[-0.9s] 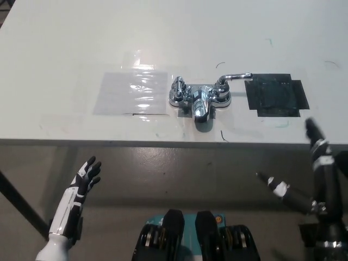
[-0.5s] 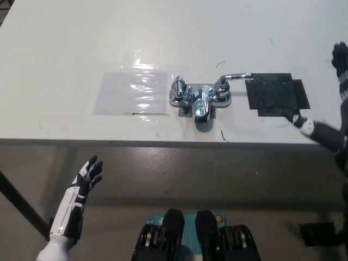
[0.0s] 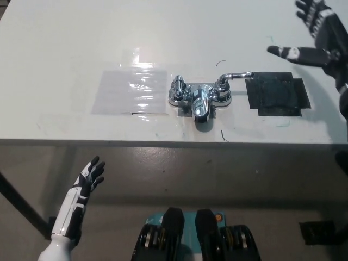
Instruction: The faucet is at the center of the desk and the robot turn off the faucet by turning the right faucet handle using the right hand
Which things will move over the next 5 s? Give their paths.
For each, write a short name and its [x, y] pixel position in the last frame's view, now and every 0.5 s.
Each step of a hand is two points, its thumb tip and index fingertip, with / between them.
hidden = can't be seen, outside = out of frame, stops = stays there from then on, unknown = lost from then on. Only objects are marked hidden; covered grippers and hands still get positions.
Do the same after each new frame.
chrome faucet lever handle: [233, 79] [233, 79] [233, 79] [233, 79] [233, 79] [230, 80] [222, 83] [217, 84] stops
right robot hand: [268, 49]/[304, 0] [239, 47]/[253, 1] [218, 79]/[224, 38] [219, 90]/[224, 49] [219, 91]/[224, 51] [216, 93]/[219, 53] [211, 104]/[209, 62] [202, 102]/[207, 60] [189, 93]/[209, 56] [182, 85]/[215, 52] [180, 72]/[222, 38]

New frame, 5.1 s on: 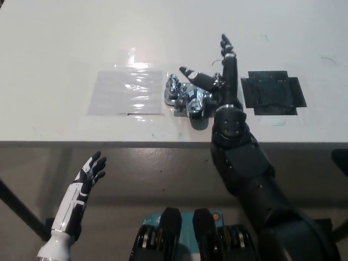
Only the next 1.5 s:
right robot hand: [180, 69]/[223, 34] [214, 58]/[269, 17] [262, 74]/[333, 24] [256, 157]/[318, 101]

